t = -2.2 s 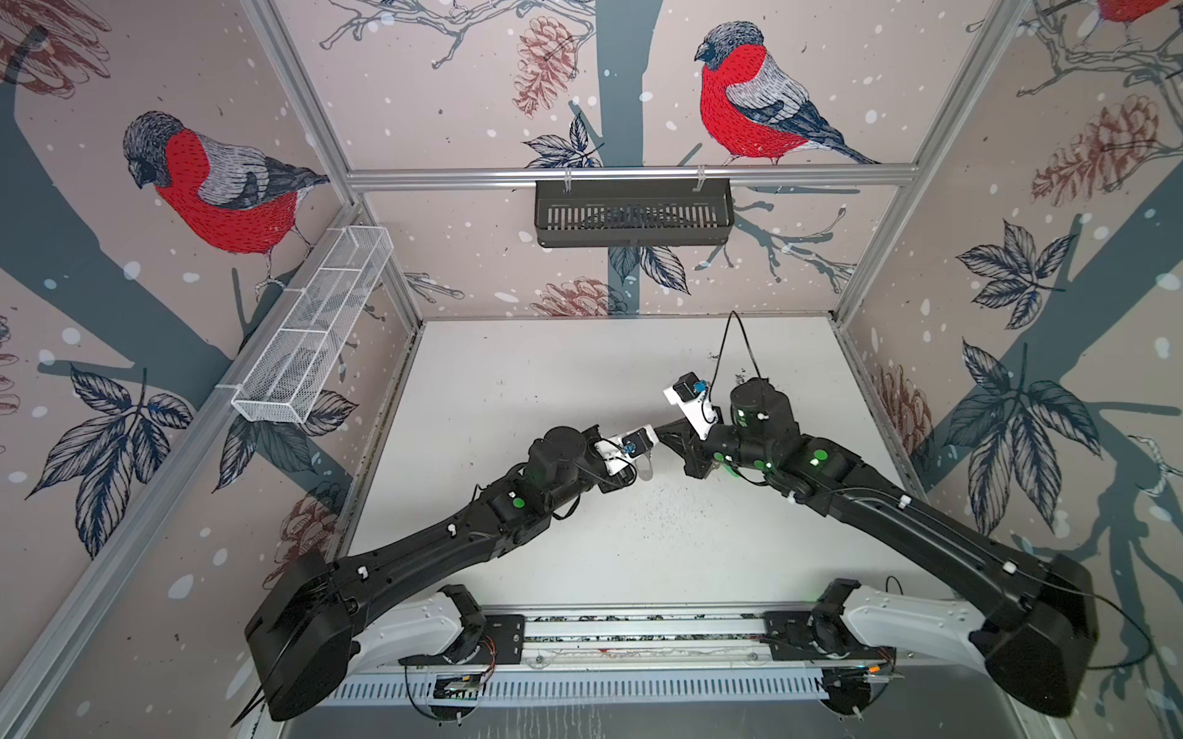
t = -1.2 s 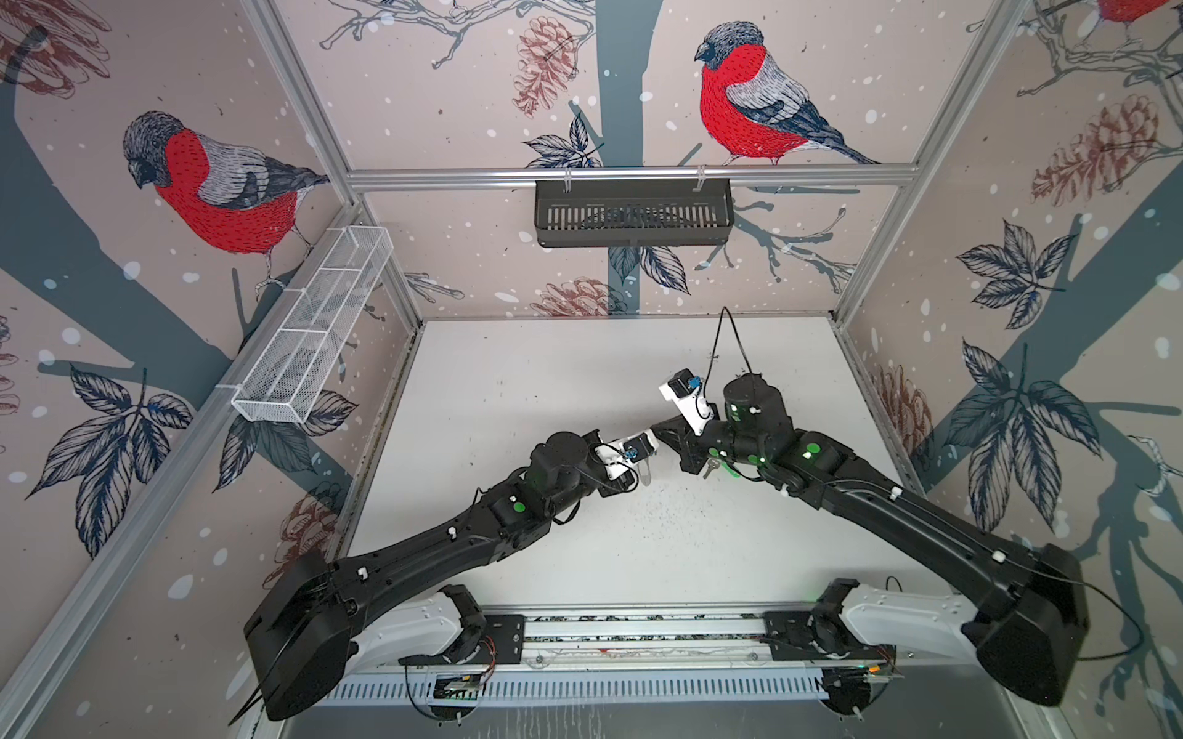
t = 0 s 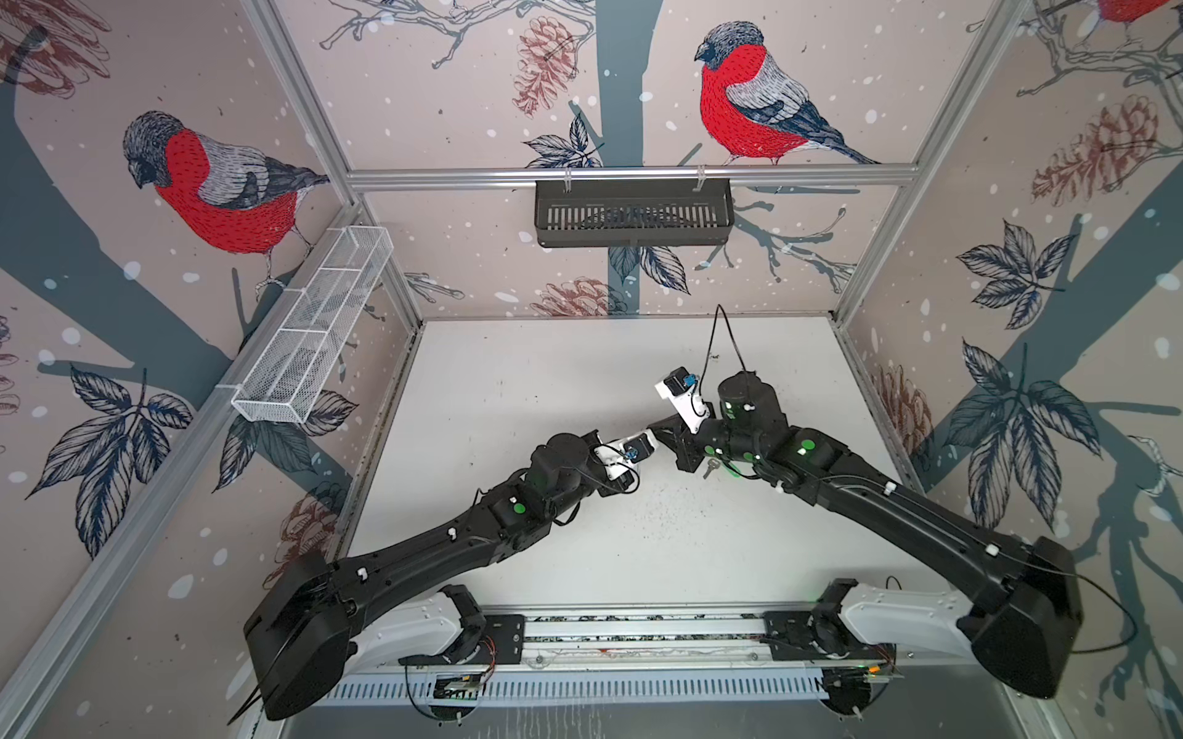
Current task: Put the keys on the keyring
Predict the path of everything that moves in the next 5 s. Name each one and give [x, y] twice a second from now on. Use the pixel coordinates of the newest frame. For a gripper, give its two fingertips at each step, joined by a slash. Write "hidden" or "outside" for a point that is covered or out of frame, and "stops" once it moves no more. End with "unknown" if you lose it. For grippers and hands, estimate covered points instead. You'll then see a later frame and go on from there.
blue-capped key: hidden hidden hidden hidden hidden [645, 443] [654, 432] [667, 433] stops
robot's left gripper: [640, 438]/[640, 439] [638, 439]/[638, 439] [639, 439]/[639, 439] [636, 439]/[637, 439] [634, 440]/[634, 441] [633, 441]/[633, 441] [635, 421]/[635, 422] [656, 417]/[656, 417] stops
robot's right gripper: [649, 430]/[649, 430] [649, 430]/[649, 430] [649, 433]/[650, 433] [650, 433]/[650, 432] [651, 431]/[651, 431] [651, 434]/[658, 427] [674, 414]/[686, 404] [676, 402]/[683, 394] [668, 421]/[678, 408] [672, 426]/[681, 416] [666, 427]/[667, 425]

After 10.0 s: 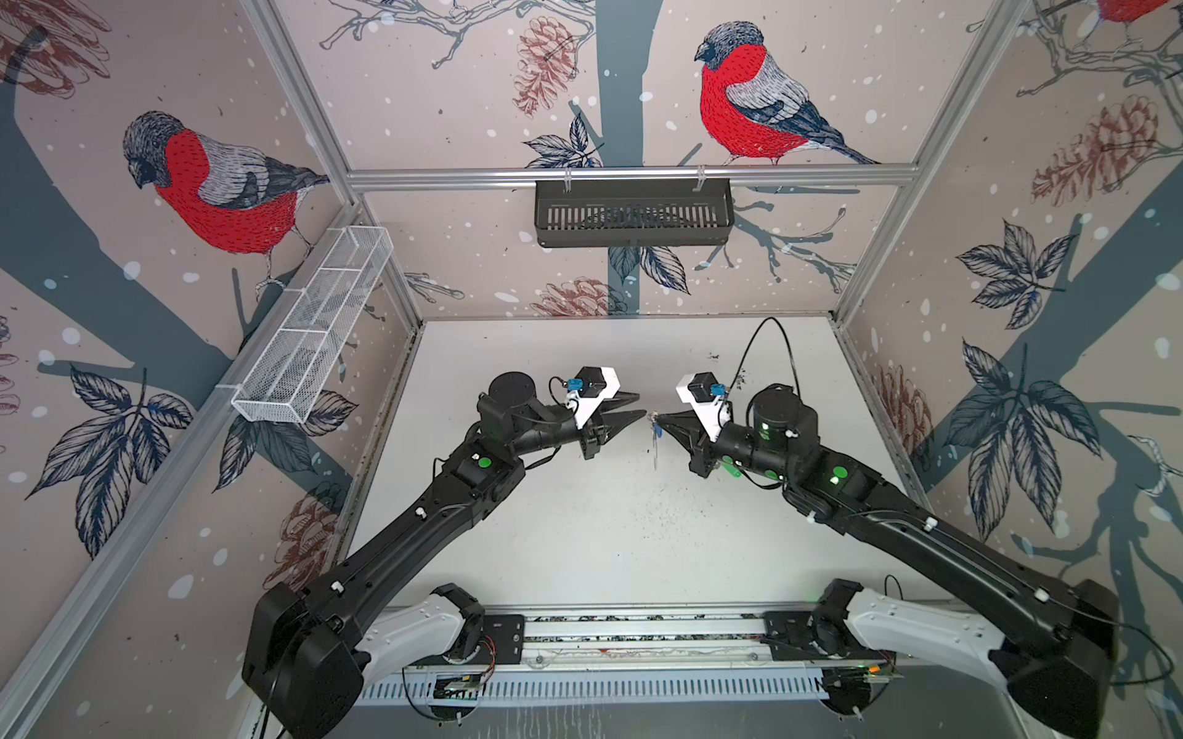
robot's right gripper: [658, 420]/[659, 420] [646, 416]/[646, 415] [648, 419]/[648, 419] [648, 423]/[648, 422] [651, 422]/[652, 421] [652, 422]/[652, 421] [664, 410]/[670, 401] [669, 405]/[680, 396] [657, 401]/[668, 392] [639, 414]/[650, 405] [639, 417]/[649, 408]

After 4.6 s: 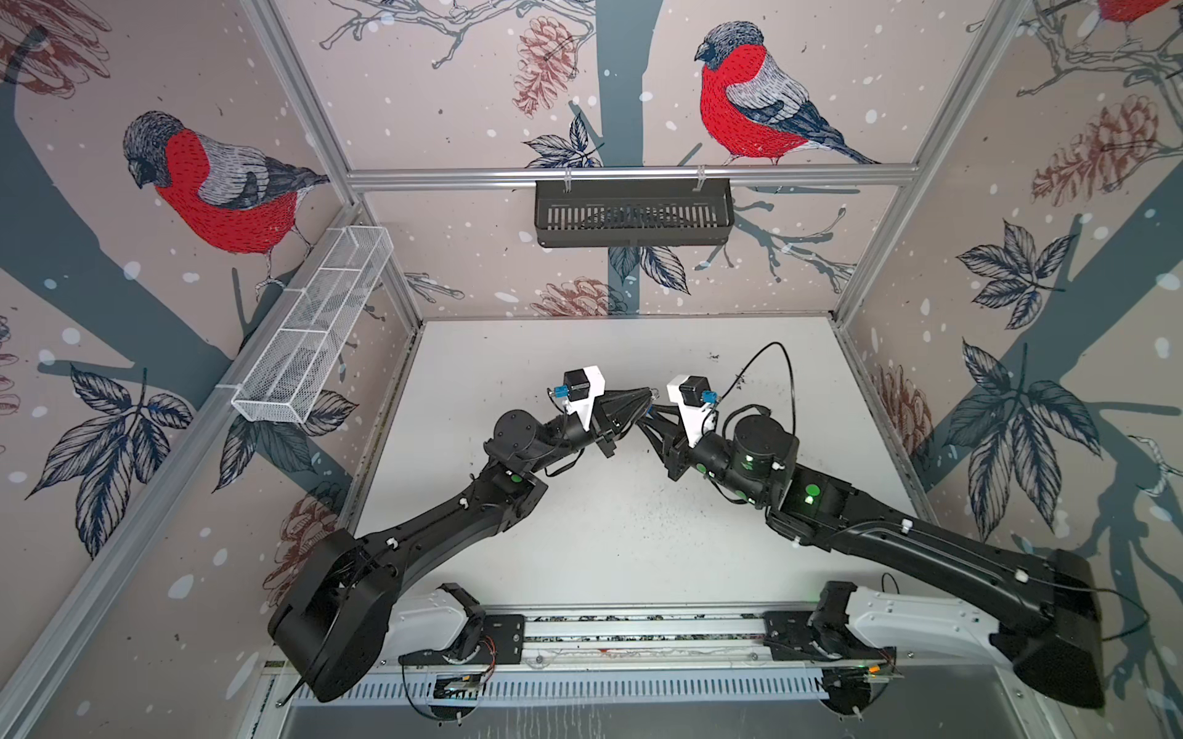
metal keyring with flat tag: [649, 421] [650, 424] [652, 425] [651, 433] [653, 436] [637, 436] [631, 432] [646, 432] [654, 435] [643, 445] [649, 449]
robot's left gripper: [650, 392]/[650, 392] [650, 394]/[650, 394] [650, 395]/[650, 395] [656, 403]/[656, 404] [656, 404]/[656, 404] [654, 401]/[654, 402] [653, 402]/[654, 402] [651, 404]/[651, 404] [650, 406]/[650, 407] [654, 416]/[655, 417] [652, 418]/[653, 418]
robot's right gripper: [636, 418]/[646, 409] [646, 414]/[657, 406] [672, 401]/[681, 395] [668, 389]/[675, 385] [656, 402]/[661, 398] [649, 411]/[654, 407] [637, 423]/[641, 419] [651, 419]/[655, 415] [666, 410]/[673, 404] [662, 416]/[672, 407] [664, 425]/[671, 416]

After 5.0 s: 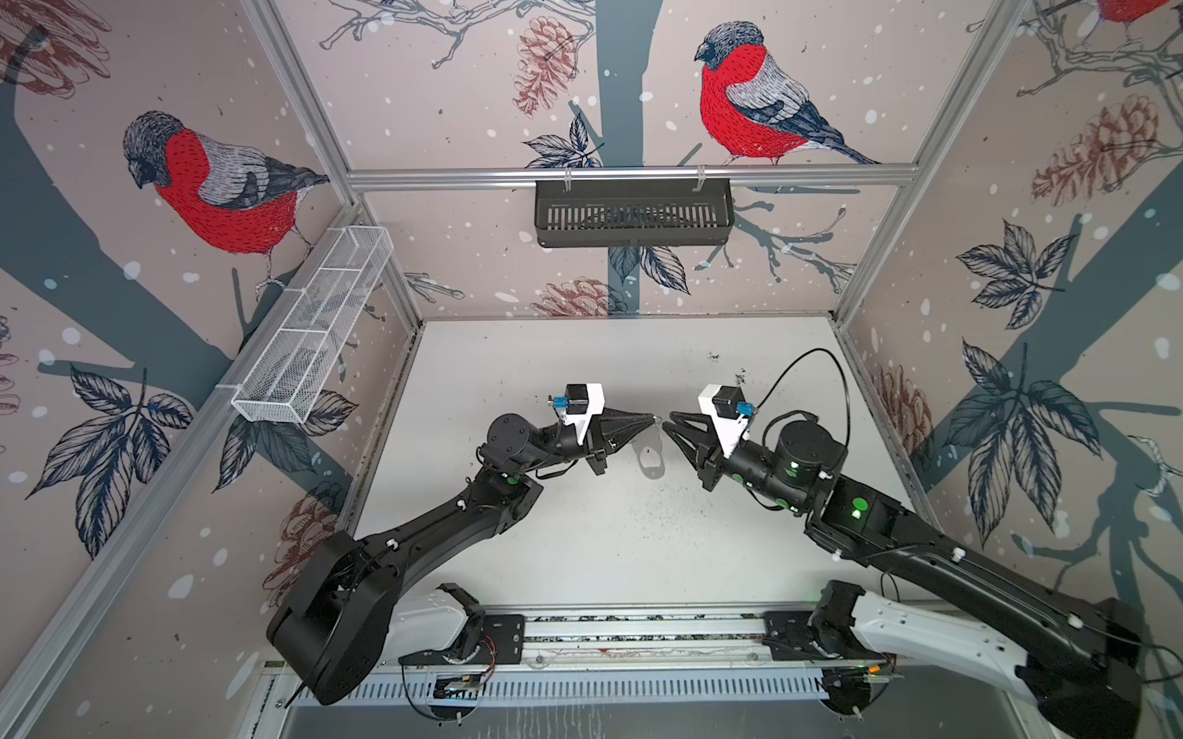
robot's left gripper: [652, 418]/[653, 418] [653, 420]/[653, 420] [654, 424]/[654, 424] [654, 424]/[654, 425] [657, 425]/[657, 425] [657, 425]/[657, 425] [656, 419]/[657, 428] [647, 402]/[651, 417] [616, 380]/[626, 394] [617, 398]/[626, 412] [619, 402]/[627, 417]
robot's right gripper: [664, 424]/[671, 416] [660, 428]/[666, 420] [658, 429]/[663, 421] [655, 433]/[661, 424] [656, 432]/[660, 425] [659, 429]/[660, 428] [660, 429]/[660, 428] [656, 426]/[657, 425] [648, 405]/[649, 404] [629, 419]/[629, 418] [631, 429]/[631, 428]

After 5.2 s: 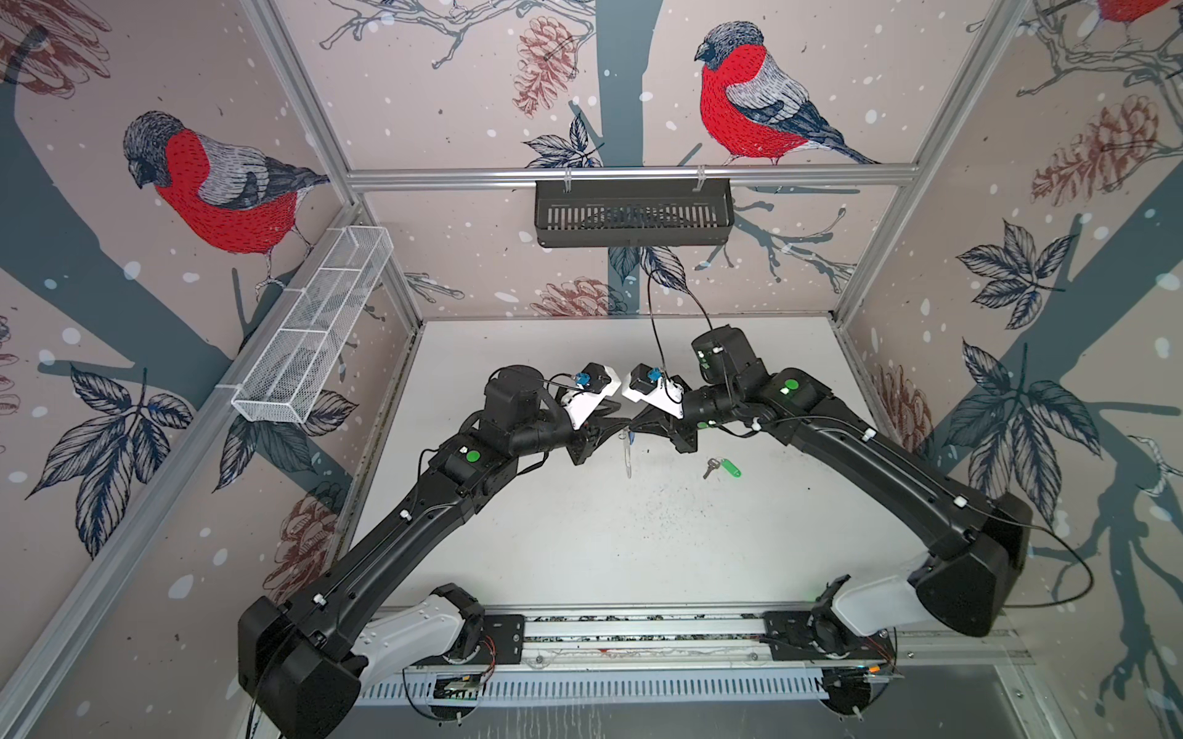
metal keyring with flat tag: [627, 449] [628, 449] [630, 451] [632, 449] [632, 440] [634, 423] [630, 416] stops
robot's left gripper: [621, 407]/[629, 421] [627, 415]/[632, 425] [631, 419]/[633, 423] [633, 421]/[633, 421] [630, 410]/[630, 410] [631, 392]/[631, 392] stops
robot's right gripper: [631, 428]/[631, 427] [632, 428]/[632, 427] [632, 428]/[632, 427] [634, 427]/[634, 427] [641, 416]/[646, 400] [649, 390]/[662, 380] [637, 387]/[651, 378] [628, 400]/[640, 391] [626, 405]/[636, 397] [642, 399]/[655, 390] [638, 400]/[649, 392]

